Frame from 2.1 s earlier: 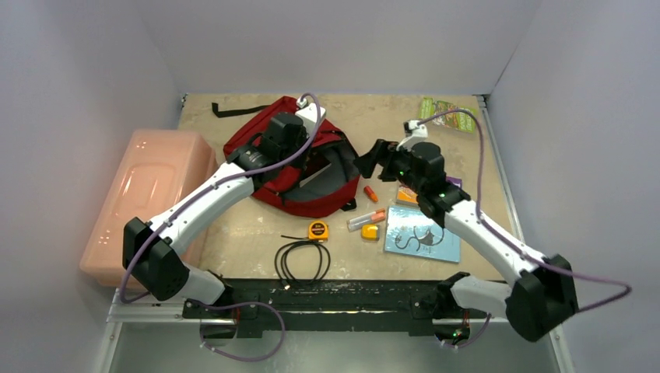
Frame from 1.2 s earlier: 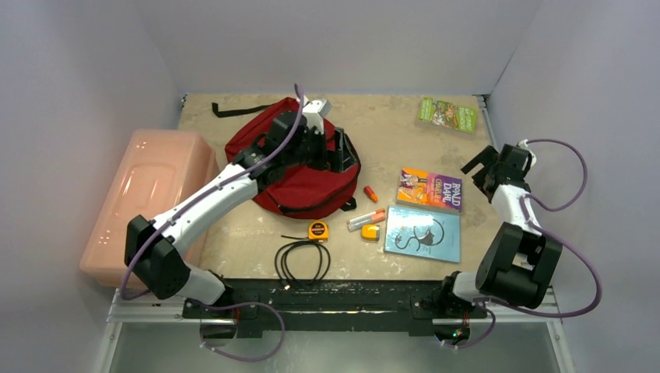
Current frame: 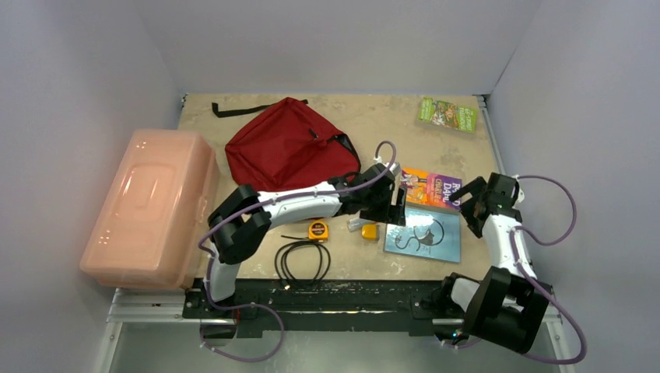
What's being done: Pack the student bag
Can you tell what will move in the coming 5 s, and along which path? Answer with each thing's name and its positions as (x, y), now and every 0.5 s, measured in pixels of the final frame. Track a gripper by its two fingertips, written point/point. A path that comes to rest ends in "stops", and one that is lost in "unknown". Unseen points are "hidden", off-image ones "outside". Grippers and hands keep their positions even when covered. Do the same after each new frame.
light blue book: (423, 234) (423, 234) (423, 234) (423, 232) (416, 229) (395, 235) (392, 237) (393, 237) (397, 235) (402, 229) (404, 225)
robot's left gripper: (382, 219)/(404, 223) (382, 231)/(404, 235) (386, 231)/(405, 235) (392, 229)/(407, 233) (384, 222)/(400, 224) (361, 228)/(377, 230) (345, 220)/(368, 220) (353, 226)/(372, 223) (359, 223)/(370, 221) (369, 214)/(375, 213) (380, 206)/(388, 203)
robot's right gripper: (452, 200)/(469, 224) (447, 211)/(462, 235) (446, 203)/(460, 227) (444, 202)/(458, 225) (431, 201)/(444, 222) (412, 201)/(425, 222) (410, 201)/(423, 221) (410, 201)/(423, 221) (411, 200)/(425, 220) stops

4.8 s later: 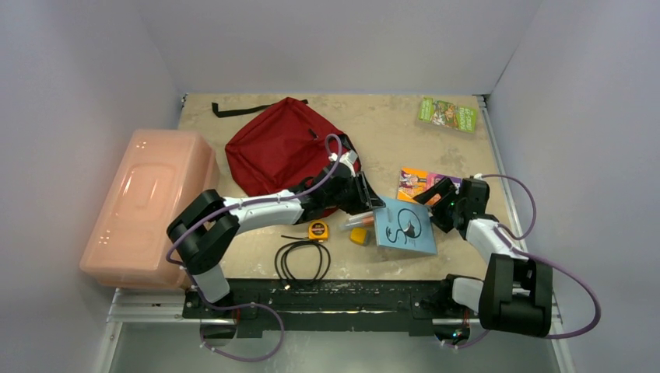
light blue book: (404, 226) (404, 224) (353, 194) (301, 165) (297, 181) (327, 168) (329, 175) (322, 180) (308, 169) (310, 166) (320, 162)
robot's left gripper: (377, 207)/(384, 204) (382, 205)/(384, 204) (332, 165)/(334, 165) (269, 150)/(270, 148) (268, 171)/(269, 168) (252, 167)/(266, 146) (284, 178)/(291, 152) (298, 188)/(303, 153) (303, 177)/(305, 173) (283, 164)/(285, 163) (298, 168)/(299, 169)
robot's right gripper: (414, 199)/(429, 218) (413, 199)/(429, 218) (405, 166)/(429, 174) (323, 195)/(343, 167) (302, 183)/(309, 175) (351, 154)/(354, 152) (338, 180)/(341, 177) (322, 181)/(324, 178) (311, 192)/(331, 167) (339, 186)/(359, 167) (350, 188)/(352, 185)

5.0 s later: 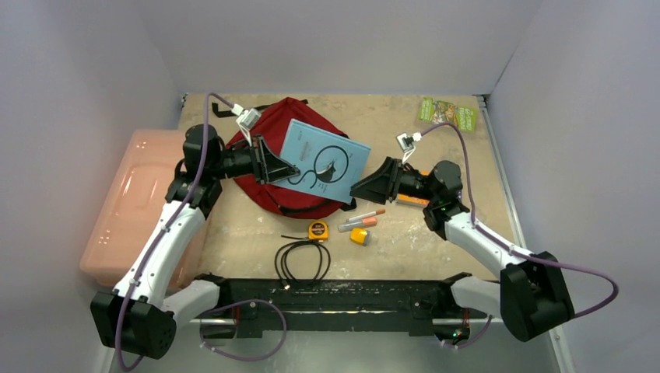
light blue book: (321, 161) (327, 166) (344, 173) (345, 163) (439, 163) (436, 176) (403, 189) (362, 199) hidden hidden hidden
robot's left gripper: (299, 169)/(300, 170) (301, 171)/(302, 173) (316, 176)/(316, 177) (287, 150)/(306, 148) (313, 178)/(336, 196) (320, 172)/(336, 191) (318, 169)/(320, 171) (304, 144)/(305, 144) (304, 140)/(305, 141) (308, 143)/(310, 144) (311, 145)/(312, 147)
robot's right gripper: (351, 190)/(352, 186) (364, 184)/(370, 182) (371, 179)/(366, 176) (368, 168)/(368, 169) (445, 173)/(448, 174) (442, 181)/(445, 183) (416, 189)/(419, 190) (373, 201)/(374, 203) (355, 179)/(355, 181) (304, 158)/(305, 160) (295, 152)/(306, 163)

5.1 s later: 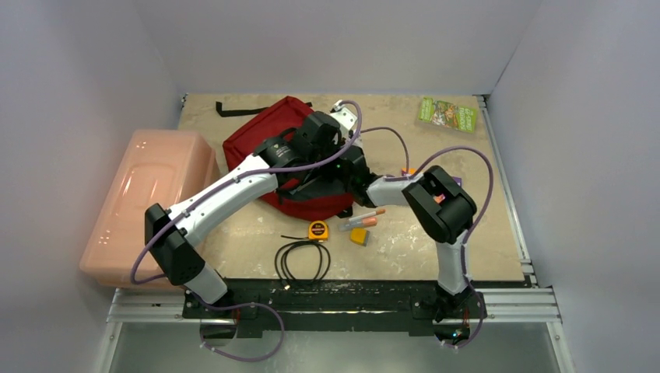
orange and purple Roald Dahl book: (430, 190) (430, 190) (430, 190) (430, 190) (428, 189) (419, 186) (416, 186) (412, 185) stops
robot's left gripper: (310, 146)/(312, 147) (310, 148)/(311, 149) (319, 159)/(324, 164) (391, 163)/(410, 169) (394, 178)/(411, 174) (400, 180)/(414, 177) (388, 165)/(408, 172) (405, 171)/(417, 196) (407, 174)/(413, 201) (409, 186)/(410, 190) (408, 177)/(409, 178)
robot's right gripper: (298, 154)/(313, 165) (328, 174)/(354, 170) (460, 174)/(479, 196) (457, 181)/(471, 202) (457, 180)/(471, 199) (450, 189)/(453, 194) (446, 187)/(455, 198) (439, 196)/(439, 196) (434, 189)/(434, 189) (435, 182)/(440, 193) (435, 172)/(441, 193)

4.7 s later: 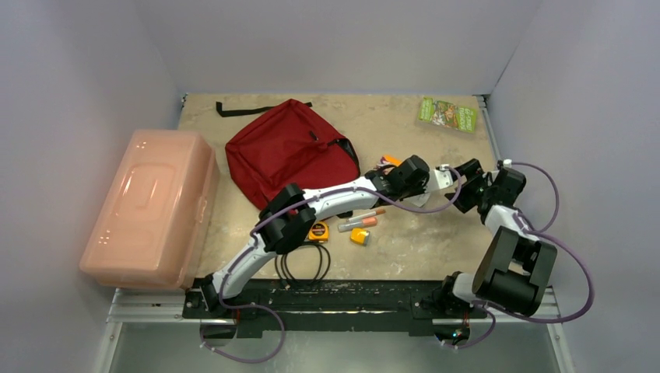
orange and purple Roald Dahl book: (408, 182) (407, 183) (406, 184) (401, 185) (400, 179) (420, 157) (409, 164) (390, 179) (410, 179) (420, 180) (407, 184)
robot's left gripper: (409, 182)/(410, 183) (408, 177)/(409, 179) (409, 179)/(409, 180) (401, 186)/(408, 206) (349, 166)/(367, 183) (320, 190)/(339, 211) (311, 175)/(314, 178) (307, 155)/(309, 156) (329, 183)/(349, 207) (320, 183)/(331, 196) (323, 184)/(325, 186)
robot's right gripper: (436, 174)/(445, 194) (435, 169)/(438, 191) (427, 163)/(429, 184) (418, 173)/(420, 190) (414, 180)/(414, 181) (442, 132)/(444, 133) (431, 151)/(434, 152) (388, 177)/(390, 179) (438, 161)/(441, 163) (435, 172)/(437, 173) (427, 171)/(429, 173)

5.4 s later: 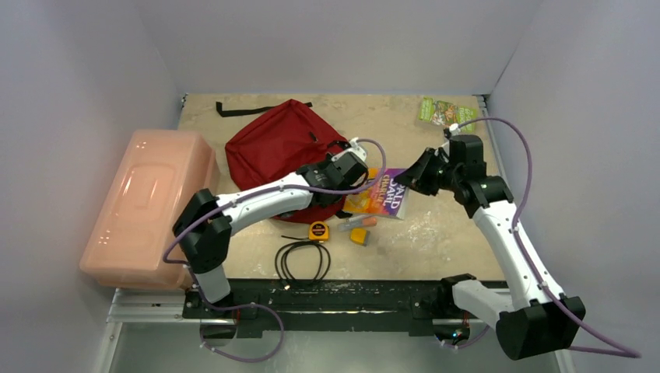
orange and purple Roald Dahl book: (376, 193) (346, 179) (325, 168) hidden hidden hidden hidden hidden hidden hidden hidden
green book: (449, 114) (449, 114) (449, 114) (449, 114) (449, 114) (449, 114) (449, 114) (448, 114) (443, 106) (433, 99) (433, 98)
robot's left gripper: (314, 172)/(315, 173) (299, 142)/(301, 142) (310, 150)/(311, 151) (309, 155)/(311, 156) (306, 154)/(307, 155) (314, 176)/(315, 177) (326, 195)/(328, 196) (328, 196)/(331, 198) (330, 198)/(332, 199) (330, 198)/(333, 199) (327, 197)/(338, 202)
robot's right gripper: (397, 179)/(399, 181) (368, 175)/(369, 178) (322, 159)/(322, 161) (295, 152)/(304, 161) (318, 167)/(342, 169) (432, 137)/(457, 153) (468, 116)/(478, 139) (459, 120)/(461, 137) (456, 113)/(455, 121) (448, 102)/(447, 108) (442, 111)/(442, 111)

